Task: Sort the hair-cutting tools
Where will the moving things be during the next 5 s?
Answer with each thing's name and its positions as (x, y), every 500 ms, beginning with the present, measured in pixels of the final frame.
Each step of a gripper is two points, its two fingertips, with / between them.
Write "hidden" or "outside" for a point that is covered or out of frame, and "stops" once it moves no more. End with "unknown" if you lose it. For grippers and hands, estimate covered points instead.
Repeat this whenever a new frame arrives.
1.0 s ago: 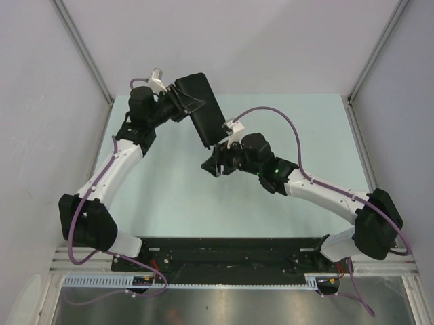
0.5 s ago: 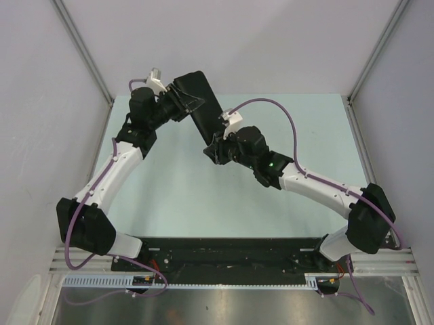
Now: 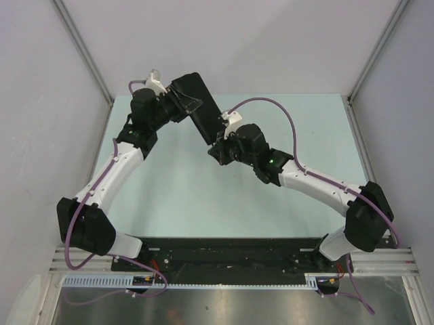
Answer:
black zippered case: (199, 108) (198, 109) (200, 111) (204, 115) (208, 119) (213, 122) (215, 126) (218, 138) (223, 156) (226, 169) (234, 172)
robot's left gripper: (197, 103)/(200, 101) (194, 104)/(197, 102) (196, 106)/(199, 104) (200, 110)/(203, 108) (207, 115)/(209, 115) (213, 121)/(214, 123) (213, 126)/(215, 128) (217, 137)/(217, 139) (221, 155)/(222, 157) (224, 167)/(225, 169) (233, 171)/(233, 173)
robot's right gripper: (210, 151)/(210, 151) (214, 153)/(214, 153) (223, 149)/(223, 149) (228, 147)/(228, 147) (235, 147)/(235, 147) (240, 142)/(240, 142) (244, 144)/(244, 144) (245, 146)/(245, 146) (243, 136)/(243, 136) (245, 137)/(245, 137) (252, 136)/(252, 136)

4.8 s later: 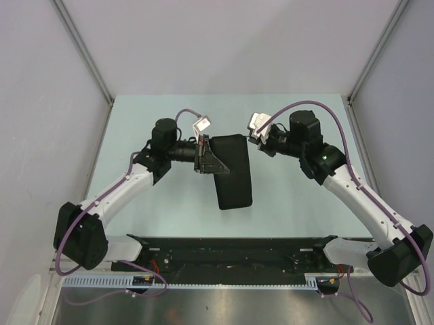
black zippered case: (231, 171) (240, 173) (245, 178) (244, 185) (242, 191) (239, 193) (232, 185) (240, 163) (242, 157) (237, 160) (235, 161)
robot's left gripper: (230, 170)/(230, 171) (239, 172)/(239, 173) (243, 176)/(243, 178) (242, 183)/(242, 185) (239, 190)/(240, 191) (238, 191)/(238, 192) (229, 183)/(231, 183) (237, 158)/(239, 158) (237, 155)/(240, 153) (226, 155)/(235, 150) (194, 140)/(209, 137)
robot's right gripper: (251, 137)/(251, 137) (254, 132)/(254, 132) (256, 137)/(256, 137) (247, 142)/(247, 142) (233, 151)/(233, 151) (232, 154)/(231, 151) (254, 131)/(260, 116) (258, 142)/(274, 134) (262, 155)/(278, 153) stops

